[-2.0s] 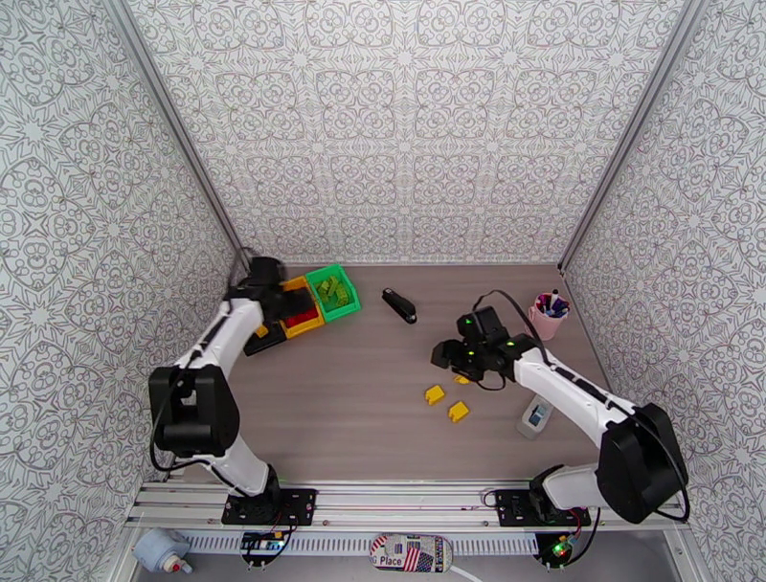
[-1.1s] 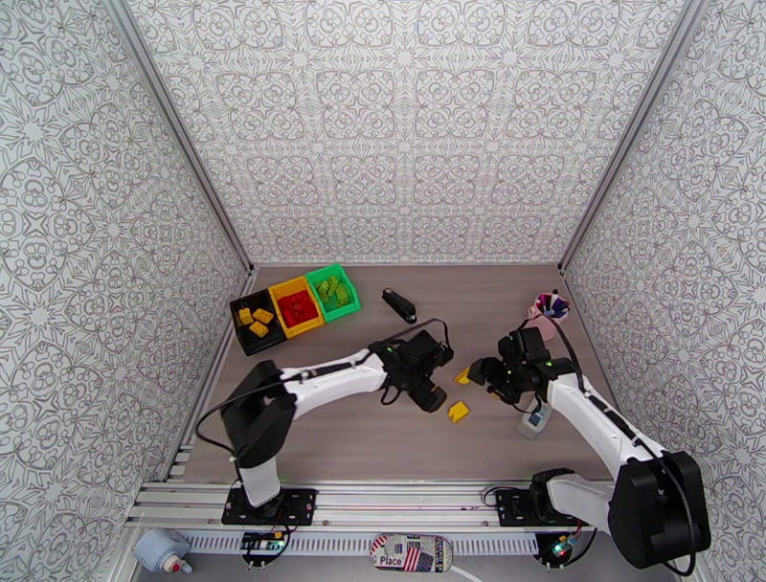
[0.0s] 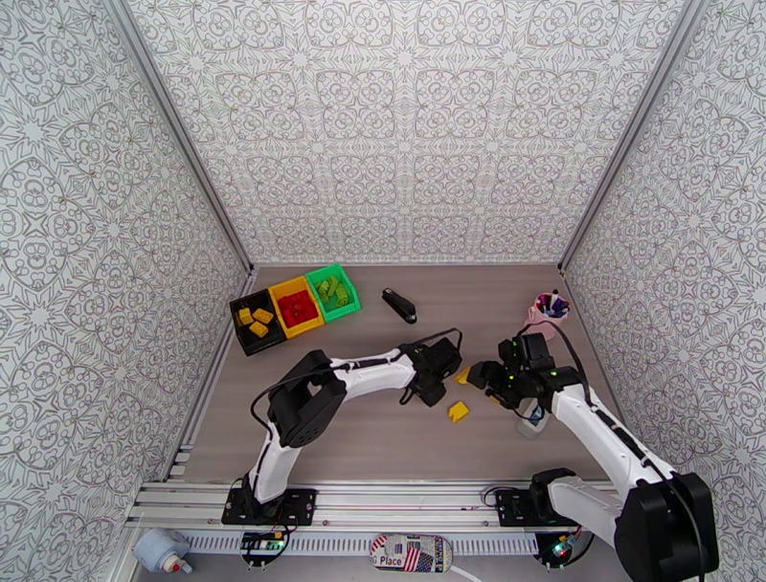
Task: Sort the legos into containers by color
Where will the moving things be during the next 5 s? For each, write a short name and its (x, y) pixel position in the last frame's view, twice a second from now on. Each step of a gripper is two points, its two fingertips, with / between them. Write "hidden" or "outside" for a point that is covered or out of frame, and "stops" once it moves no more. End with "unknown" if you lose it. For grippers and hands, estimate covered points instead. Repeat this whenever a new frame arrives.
yellow lego brick: (458, 411) (458, 411) (458, 411) (458, 411) hidden hidden hidden hidden hidden hidden (251, 317)
left gripper: (427, 399)/(437, 389) (375, 356)/(381, 344) (289, 337)/(287, 325) (247, 327)/(256, 310) (283, 344)/(300, 324) (354, 376)/(368, 359) (425, 408)/(437, 394) (438, 404)/(448, 392) (411, 377)/(421, 366) (320, 342)/(323, 330) (245, 322)/(255, 309)
right gripper: (491, 396)/(472, 377) (429, 378)/(413, 365) (372, 371)/(355, 363) (383, 374)/(366, 367) (422, 380)/(404, 369) (460, 388)/(442, 372) (498, 396)/(479, 375) (503, 396)/(484, 375) (485, 392)/(466, 373) (394, 379)/(377, 368) (360, 382)/(345, 376)

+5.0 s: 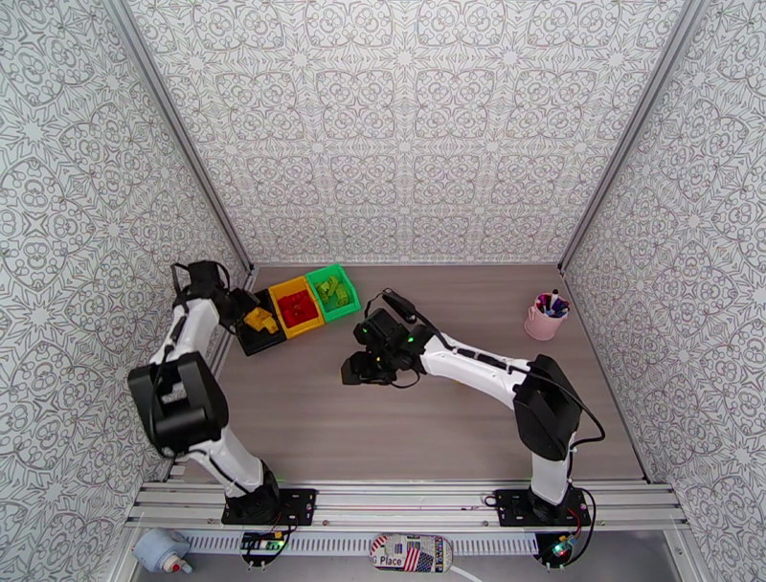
curved yellow lego: hidden (466, 376) (466, 376) (466, 376) (464, 378) (458, 377) (425, 364) hidden hidden (262, 318) (262, 316)
left gripper: (245, 322)/(255, 309) (242, 323)/(261, 302) (365, 328)/(370, 309) (445, 380)/(458, 362) (459, 386)/(473, 371) (455, 383)/(466, 373) (388, 359)/(396, 348) (291, 336)/(297, 324) (252, 323)/(262, 307) (251, 320)/(270, 300) (252, 332)/(275, 318)
right gripper: (360, 382)/(345, 376) (420, 371)/(405, 362) (481, 366)/(463, 352) (511, 378)/(493, 357) (522, 385)/(504, 363) (520, 386)/(502, 364) (464, 384)/(446, 366) (386, 374)/(369, 363) (380, 362)/(365, 354) (426, 351)/(409, 343) (486, 350)/(463, 335)

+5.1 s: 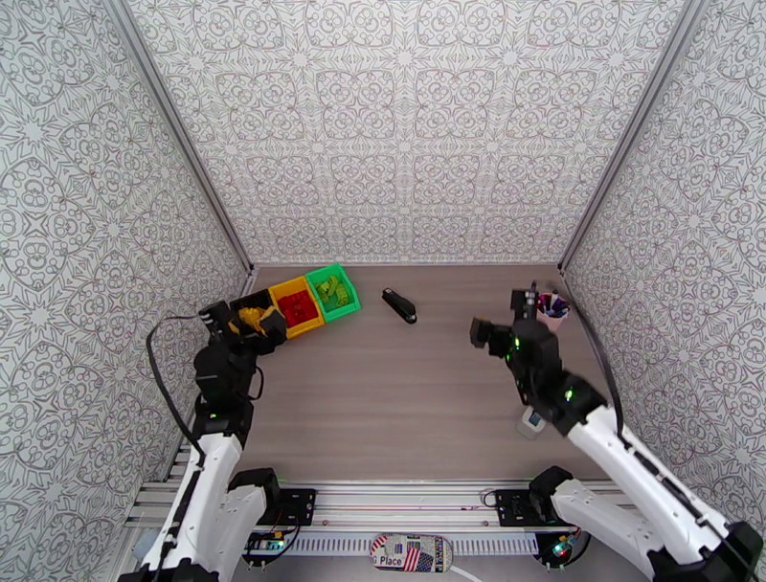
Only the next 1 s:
left gripper: (253, 334)/(276, 321) (259, 340)/(286, 331) (264, 345)/(296, 341)
right gripper: (498, 350)/(474, 333) (526, 347)/(490, 336) (554, 345)/(505, 339)

